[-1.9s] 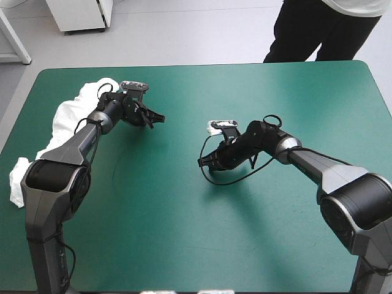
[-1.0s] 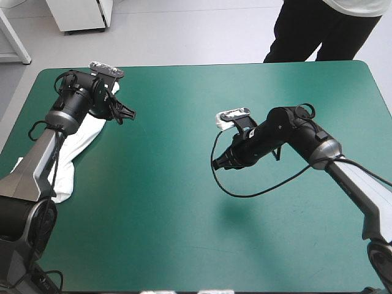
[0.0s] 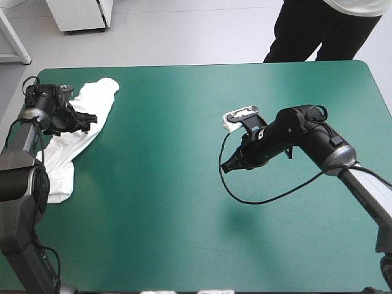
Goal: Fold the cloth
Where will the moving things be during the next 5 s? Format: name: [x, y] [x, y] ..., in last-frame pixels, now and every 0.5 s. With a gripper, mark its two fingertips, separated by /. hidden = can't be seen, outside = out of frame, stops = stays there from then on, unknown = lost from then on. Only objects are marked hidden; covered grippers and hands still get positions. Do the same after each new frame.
white cloth: [66, 144] [67, 143] [104, 134] [164, 143] [206, 167] [217, 177] stops
left gripper: [58, 134]/[85, 131] [71, 131]/[76, 131] [127, 128]/[131, 129] [192, 153]/[196, 155] [231, 186]/[234, 189] [242, 164]/[254, 175] [196, 122]/[216, 135] [146, 137]/[170, 145] [138, 159]/[161, 166] [143, 170]/[163, 175] [149, 173]/[164, 177]
right gripper: [228, 161]/[250, 151] [228, 161]/[250, 151] [272, 136]/[295, 132] [313, 123]/[337, 123] [331, 121]/[355, 123] [333, 121]/[357, 123] [330, 123]/[353, 124] [326, 124]/[350, 126] [325, 124]/[349, 126] stops

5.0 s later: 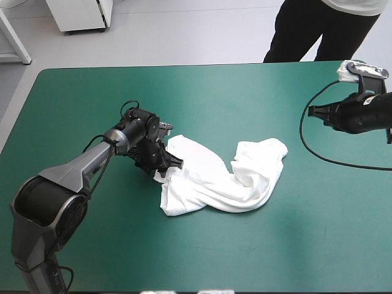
white cloth: [217, 177] [217, 177] [217, 177] [217, 177] [217, 177] [218, 169] [211, 130] [207, 123] [216, 150] [221, 204] [224, 204]
left gripper: [148, 173]/[164, 177] [155, 174]/[163, 177] [159, 175]/[163, 176] [159, 175]/[163, 176] [159, 175]/[163, 176] [152, 149]/[156, 151] [116, 74]/[119, 78] [74, 27]/[77, 33] [99, 87]/[103, 93] [133, 150]/[138, 153] [150, 162]/[155, 165]
right gripper: [325, 124]/[349, 126] [291, 134]/[316, 135] [274, 138]/[297, 139] [271, 144]/[292, 145] [273, 148]/[284, 150] [282, 130]/[287, 131] [323, 101]/[328, 102] [372, 69]/[378, 63] [337, 113]/[342, 106] [306, 160]/[312, 158] [290, 165]/[295, 165]

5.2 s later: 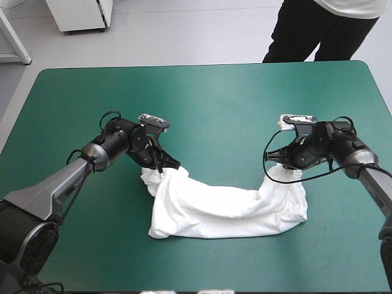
white cloth: [225, 204] [225, 203] [225, 203] [225, 203] [225, 203] [225, 203] [225, 203] [225, 203] [224, 201] [221, 185] [221, 143]
left gripper: [156, 167]/[160, 168] [150, 157]/[171, 162] [133, 154]/[155, 159] [127, 163]/[151, 166] [132, 174]/[151, 177] [139, 181]/[151, 183] [144, 181]/[151, 183] [146, 181]/[151, 183] [146, 178]/[150, 180] [137, 147]/[142, 149] [110, 81]/[114, 85]
right gripper: [285, 167]/[290, 167] [275, 162]/[300, 162] [286, 161]/[311, 159] [296, 161]/[315, 165] [299, 161]/[316, 166] [298, 174]/[317, 180] [294, 208]/[318, 212] [290, 220]/[311, 222] [294, 216]/[299, 217] [303, 181]/[308, 182] [321, 116]/[326, 114]

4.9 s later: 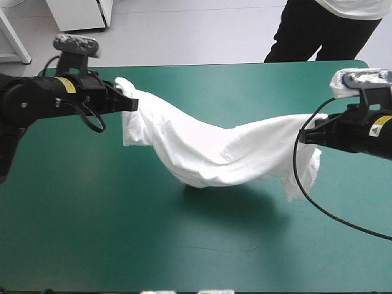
white cloth: [222, 144] [216, 136] [211, 127] [219, 138] [238, 170] stops
left gripper: [117, 88]/[121, 91] [74, 47]/[78, 53] [40, 16]/[45, 23] [105, 68]/[109, 73] [150, 112]/[156, 115] [152, 120]/[165, 124] [153, 127]/[173, 132] [154, 130]/[172, 135] [154, 133]/[171, 139] [154, 136]/[170, 142] [157, 138]/[166, 142]
right gripper: [316, 122]/[321, 121] [350, 85]/[355, 80] [373, 58]/[377, 51] [319, 104]/[324, 98] [294, 131]/[301, 130] [284, 132]/[299, 132] [273, 133]/[298, 134] [279, 133]/[303, 133] [284, 132]/[308, 133] [290, 132]/[313, 133] [299, 137]/[323, 139]

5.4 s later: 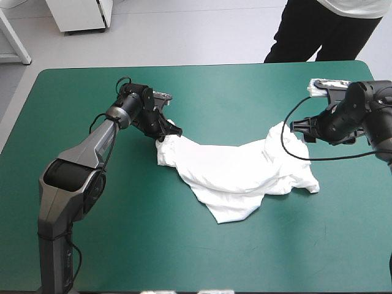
white cloth: [238, 170] [238, 170] [237, 170] [230, 161] [214, 122] [198, 118] [189, 111] [205, 139] [221, 168] [230, 185] [230, 185]
left gripper: [159, 140]/[162, 142] [159, 140]/[162, 142] [159, 140]/[162, 142] [154, 118]/[158, 120] [91, 54]/[96, 59] [3, 17]/[8, 30] [18, 49]/[25, 60] [68, 87]/[74, 95] [118, 126]/[123, 130] [145, 144]/[154, 146] [136, 131]/[155, 134]
right gripper: [306, 141]/[331, 143] [305, 173]/[329, 177] [307, 189]/[319, 192] [312, 173]/[317, 175] [353, 109]/[356, 107] [391, 63]/[391, 56] [386, 108]/[391, 101] [353, 126]/[357, 122] [319, 144]/[324, 143] [297, 152]/[306, 154] [294, 144]/[313, 147]

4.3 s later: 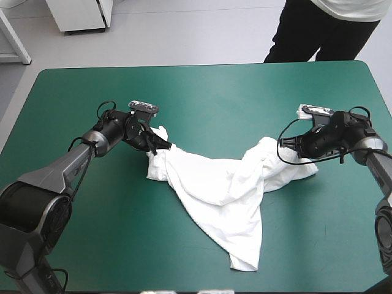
left gripper: [148, 149]/[153, 151] [140, 136]/[154, 139] [129, 126]/[152, 128] [124, 125]/[149, 129] [131, 135]/[155, 140] [138, 153]/[158, 158] [144, 171]/[162, 177] [156, 175]/[159, 177] stops
right gripper: [298, 155]/[303, 156] [295, 147]/[310, 149] [297, 141]/[320, 144] [311, 138]/[333, 142] [316, 137]/[336, 142] [317, 137]/[336, 142] [317, 137]/[337, 142] [310, 148]/[330, 151] [261, 221]/[285, 215] [243, 269]/[264, 261] [241, 272]/[259, 266]

